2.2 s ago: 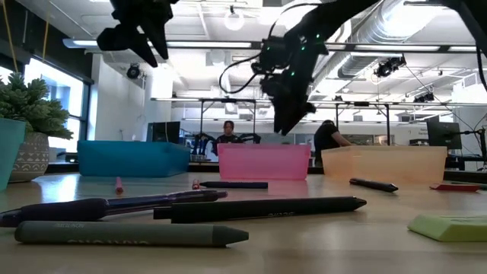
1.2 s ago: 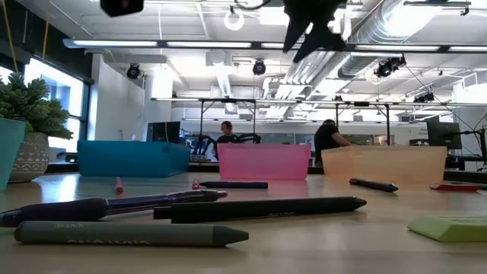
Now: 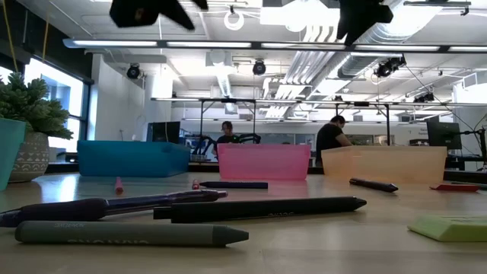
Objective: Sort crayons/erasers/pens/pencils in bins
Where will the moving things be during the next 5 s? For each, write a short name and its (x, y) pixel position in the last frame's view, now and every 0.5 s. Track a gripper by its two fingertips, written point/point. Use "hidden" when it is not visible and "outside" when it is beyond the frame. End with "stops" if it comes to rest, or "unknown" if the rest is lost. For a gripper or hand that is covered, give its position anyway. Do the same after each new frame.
purple retractable pen: (109, 207) (109, 207) (109, 207) (108, 207) (104, 205) (104, 200) (131, 134) (181, 39) (162, 94) (110, 206) (103, 205)
robot's left gripper: (194, 33)/(205, 17) (169, 106)/(185, 95) (172, 166)/(190, 160) (176, 215)/(192, 218) (173, 222)/(177, 223) (177, 211)/(181, 211) (215, 156)/(219, 154) (208, 47)/(210, 44) outside outside (141, 63)/(167, 40)
robot's right gripper: (341, 41)/(348, 47) (341, 41)/(347, 47) (340, 42)/(347, 47) (340, 42)/(347, 47) (343, 32)/(349, 37) (367, 33)/(367, 36) (405, 32)/(402, 39) (408, 42)/(406, 49) (393, 35)/(393, 43) (387, 32)/(388, 41) (388, 32)/(388, 41)

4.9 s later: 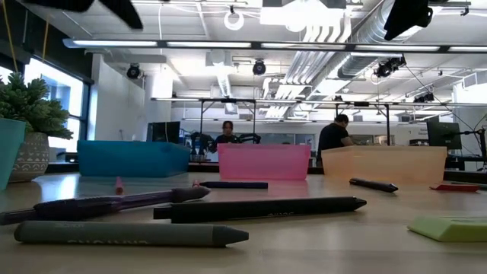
purple retractable pen: (103, 205) (103, 205) (103, 205) (103, 204) (104, 202) (143, 147) (162, 88) (163, 129) (169, 186) stops
robot's left gripper: (144, 37)/(166, 13) (123, 148)/(148, 137) (117, 206)/(142, 204) (102, 231)/(113, 235) (115, 229)/(118, 231) (156, 156)/(161, 154) (165, 88)/(166, 87) (139, 60)/(139, 60) (136, 63)/(137, 63) (141, 61)/(156, 56) (172, 64)/(189, 55)
robot's right gripper: (387, 32)/(388, 41) (388, 32)/(388, 41) (388, 32)/(388, 41) (387, 32)/(388, 41) (388, 32)/(388, 41) (388, 30)/(388, 39) (391, 27)/(390, 37) (393, 25)/(391, 36) (377, 17)/(377, 29) (343, 31)/(348, 38) (346, 44)/(350, 49)

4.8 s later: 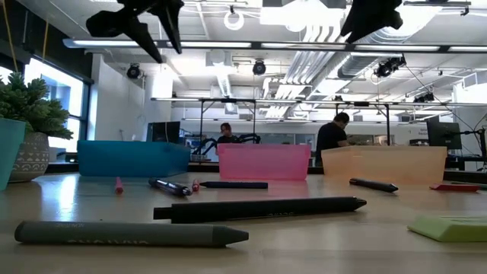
purple retractable pen: (169, 186) (169, 186) (169, 186) (169, 186) (170, 187) (164, 187) (148, 187) (149, 187) (151, 166) (154, 114) (153, 105)
robot's left gripper: (164, 62)/(180, 54) (174, 90)/(196, 80) (169, 140)/(196, 133) (155, 168)/(183, 163) (159, 193)/(187, 188) (149, 194)/(169, 194) (160, 194)/(165, 195) (165, 195)/(166, 195) (171, 176)/(172, 176) (154, 113)/(154, 113) (153, 91)/(154, 91)
robot's right gripper: (342, 38)/(348, 44) (350, 49)/(353, 53) (354, 51)/(356, 54) (354, 51)/(356, 54) (354, 51)/(356, 54) (354, 52)/(356, 54) (354, 52)/(356, 54) (354, 52)/(356, 54) (354, 52)/(356, 54) (353, 51)/(356, 54) (349, 49)/(353, 54)

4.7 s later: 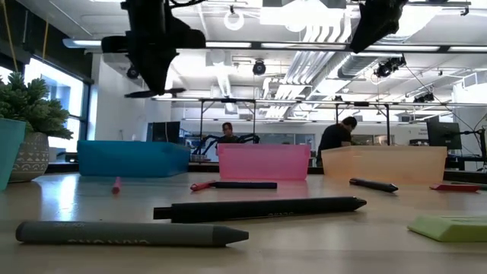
purple retractable pen: (155, 93) (152, 112) (148, 132) hidden hidden hidden hidden hidden hidden hidden hidden
robot's left gripper: (158, 94)/(158, 94) (159, 102)/(159, 102) (150, 131)/(151, 131) (149, 131)/(152, 131) (149, 126)/(155, 125) (166, 98)/(171, 94) (172, 83)/(176, 77) (164, 49)/(168, 39) (160, 37)/(164, 26) stops
robot's right gripper: (352, 50)/(355, 54) (348, 49)/(354, 54) (357, 83)/(365, 89) (373, 90)/(381, 97) (394, 88)/(400, 96) (442, 98)/(443, 103) (442, 98)/(436, 104) (440, 129)/(428, 133) (474, 158)/(458, 158) (457, 174)/(440, 173) (472, 198)/(455, 194)

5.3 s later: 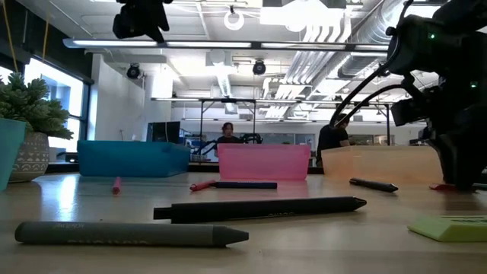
red eraser: (454, 187) (450, 187) (433, 176) (374, 135) (301, 93) (281, 93) (275, 111) (272, 133) hidden hidden hidden
robot's left gripper: (163, 42)/(167, 32) (164, 42)/(168, 32) (165, 50)/(169, 41) (165, 53)/(169, 45) (165, 57)/(169, 50) (165, 57)/(169, 50) (165, 57)/(169, 51) (165, 57)/(169, 50) (165, 57)/(169, 50) (165, 55)/(169, 48) (166, 53)/(169, 45)
robot's right gripper: (469, 199)/(460, 196) (461, 194)/(458, 193) (448, 186)/(446, 186) (370, 133)/(371, 135) (301, 93)/(303, 96) (277, 84)/(279, 85) (272, 125)/(274, 127) (270, 138)/(273, 140) (270, 134)/(277, 141) (285, 109)/(294, 120) (306, 104)/(318, 118)

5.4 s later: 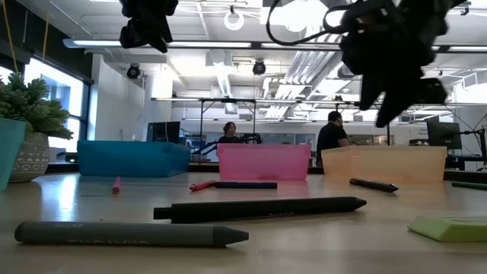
black pen: (374, 185) (374, 185) (374, 185) (374, 185) (374, 185) (379, 185) (409, 177) (368, 151) (343, 135) (303, 99) (263, 62)
robot's left gripper: (166, 50)/(170, 41) (163, 44)/(168, 34) (140, 62)/(145, 59) (154, 60)/(157, 58) (162, 59)/(165, 58) (167, 58)/(170, 57) (162, 61)/(164, 59) (163, 59)/(164, 54) (158, 60)/(159, 55) (164, 73)/(162, 64) (186, 76)/(183, 64)
robot's right gripper: (365, 112)/(380, 127) (367, 129)/(386, 137) (348, 139)/(367, 144) (344, 166)/(364, 170) (350, 186)/(372, 188) (366, 190)/(374, 191) (377, 178)/(380, 178) (338, 149)/(341, 150) (317, 132)/(320, 133) (283, 99)/(286, 100) (253, 53)/(255, 55)

